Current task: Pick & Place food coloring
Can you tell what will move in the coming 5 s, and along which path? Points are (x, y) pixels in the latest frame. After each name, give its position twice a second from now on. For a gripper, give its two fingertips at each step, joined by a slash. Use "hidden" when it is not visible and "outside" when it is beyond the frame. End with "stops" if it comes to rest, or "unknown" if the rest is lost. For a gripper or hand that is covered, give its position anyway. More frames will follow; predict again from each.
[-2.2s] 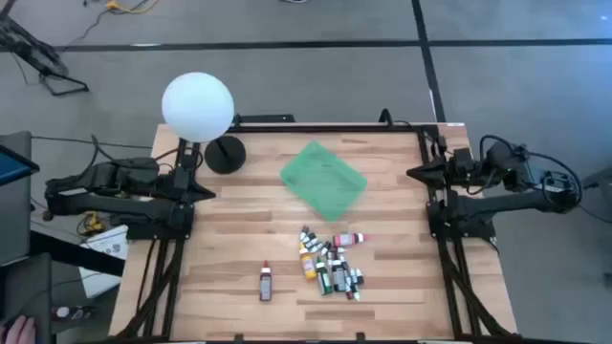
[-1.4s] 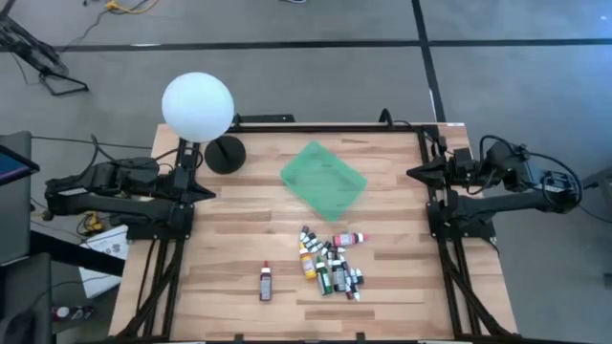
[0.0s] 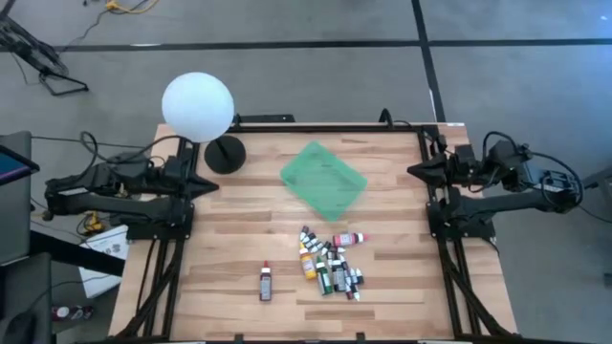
robot's left gripper: (222, 186)/(222, 186) (224, 178)/(224, 178) (230, 185)/(230, 185) (244, 218)/(244, 218) (254, 258)/(253, 259) (263, 271)/(262, 272) (271, 273)/(270, 274) stops
robot's right gripper: (406, 170)/(406, 170) (407, 165)/(407, 165) (392, 163)/(392, 163) (366, 182)/(366, 178) (344, 211)/(342, 202) (352, 231)/(352, 223) (359, 239)/(360, 231) (353, 247)/(353, 234) (349, 245)/(349, 234) (348, 244)/(348, 233) (353, 242)/(354, 232)

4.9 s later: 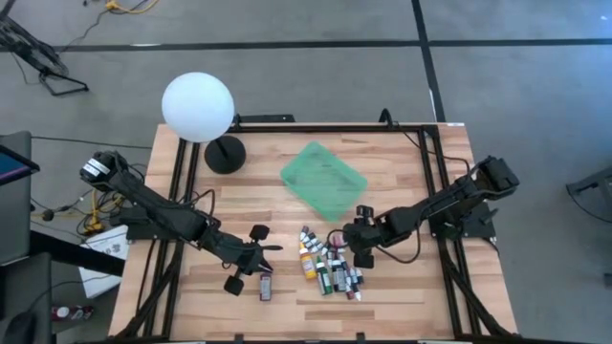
robot's right gripper: (350, 243)/(351, 233) (361, 243)/(361, 232) (370, 242)/(370, 232) (374, 240)/(374, 232) (373, 238)/(374, 232) (374, 237)/(374, 236) (376, 242)/(376, 241) (368, 242)/(368, 241) (364, 239)/(364, 239) (362, 244)/(363, 239) (364, 246)/(364, 238)

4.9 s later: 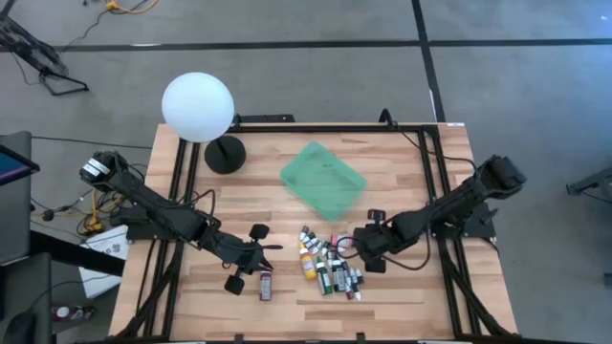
pink food coloring bottle: (346, 241) (346, 241) (346, 241) (343, 236) (340, 236) stops
robot's left gripper: (273, 270)/(272, 271) (273, 270)/(272, 271) (278, 255)/(278, 257) (279, 249)/(279, 250) stops
robot's right gripper: (364, 247)/(364, 239) (363, 245)/(364, 237) (364, 241)/(365, 239) (364, 239)/(364, 238) (363, 239)/(363, 238) (357, 237)/(357, 237) (346, 241)/(346, 238) (347, 246)/(348, 235) (347, 248)/(349, 237) (347, 244)/(348, 238) (350, 243)/(350, 240)

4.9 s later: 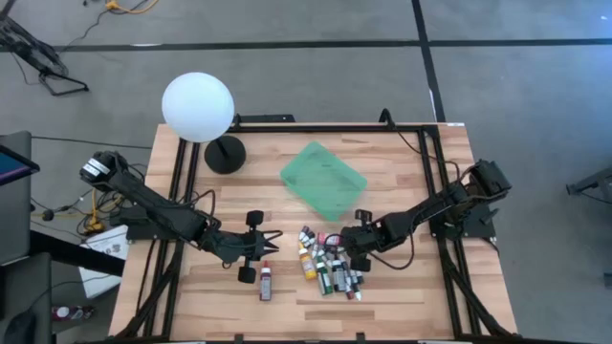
pink food coloring bottle: (333, 240) (353, 240) hidden hidden hidden hidden hidden hidden hidden hidden hidden
robot's right gripper: (348, 243)/(349, 241) (369, 242)/(370, 240) (396, 247)/(396, 244) (407, 258)/(407, 256) (406, 260)/(406, 257) (398, 259)/(399, 256) (397, 261)/(397, 258) (399, 267)/(400, 264) (402, 270)/(403, 267) stops

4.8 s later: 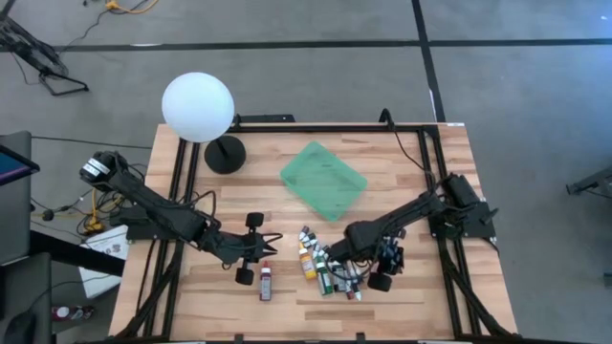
robot's right gripper: (402, 273)/(403, 269) (401, 273)/(403, 269) (389, 267)/(390, 263) (383, 259)/(384, 255) (372, 236)/(372, 232) (381, 247)/(382, 243) (387, 260)/(391, 250) (385, 266)/(390, 253) (385, 267)/(389, 256) (383, 266)/(386, 258) (383, 263)/(385, 259)

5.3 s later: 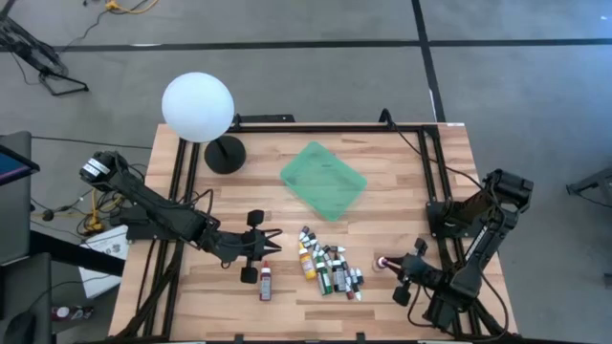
pink food coloring bottle: (381, 263) (378, 262) (370, 244) (357, 204) (325, 170) (316, 157) stops
robot's right gripper: (384, 262)/(384, 260) (382, 260)/(382, 258) (375, 241)/(376, 240) (359, 201)/(360, 199) (325, 163)/(326, 162) (316, 144)/(317, 143) (314, 146)/(315, 145) stops

